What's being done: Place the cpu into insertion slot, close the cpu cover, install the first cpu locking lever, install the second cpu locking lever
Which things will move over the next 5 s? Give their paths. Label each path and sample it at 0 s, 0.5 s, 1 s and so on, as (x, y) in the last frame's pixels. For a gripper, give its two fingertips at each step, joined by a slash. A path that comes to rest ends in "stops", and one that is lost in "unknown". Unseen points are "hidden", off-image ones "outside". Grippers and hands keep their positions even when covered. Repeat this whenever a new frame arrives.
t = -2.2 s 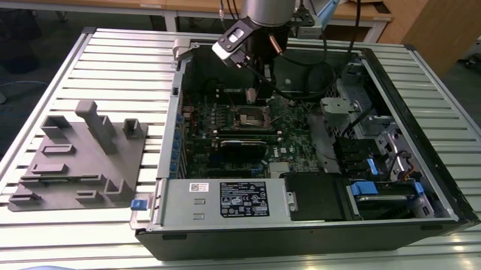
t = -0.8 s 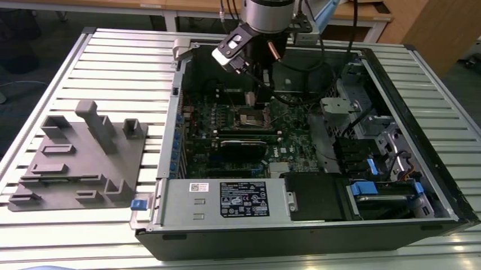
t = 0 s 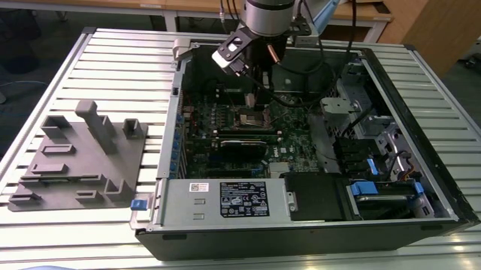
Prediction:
silver CPU chip: (250, 100) (250, 100) (250, 100) (250, 101) (249, 103) (248, 105) (247, 106) (246, 108) (245, 110) (244, 112) (244, 114)
gripper: (259, 110)/(257, 96) (259, 110)/(257, 96) (259, 110)/(257, 96) (259, 111)/(257, 97) (258, 114)/(256, 99) (256, 115)/(254, 101) (254, 116)/(253, 102) (254, 117)/(252, 103) (253, 118)/(252, 104) (253, 121)/(251, 107) (253, 122)/(251, 108)

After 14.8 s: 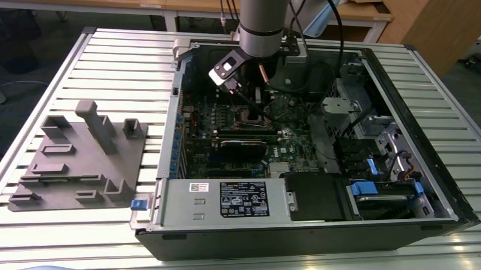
gripper: (253, 120)/(252, 106) (253, 117)/(252, 109) (252, 114)/(252, 113) (252, 113)/(252, 113) (252, 113)/(252, 113) (252, 115)/(252, 115) stops

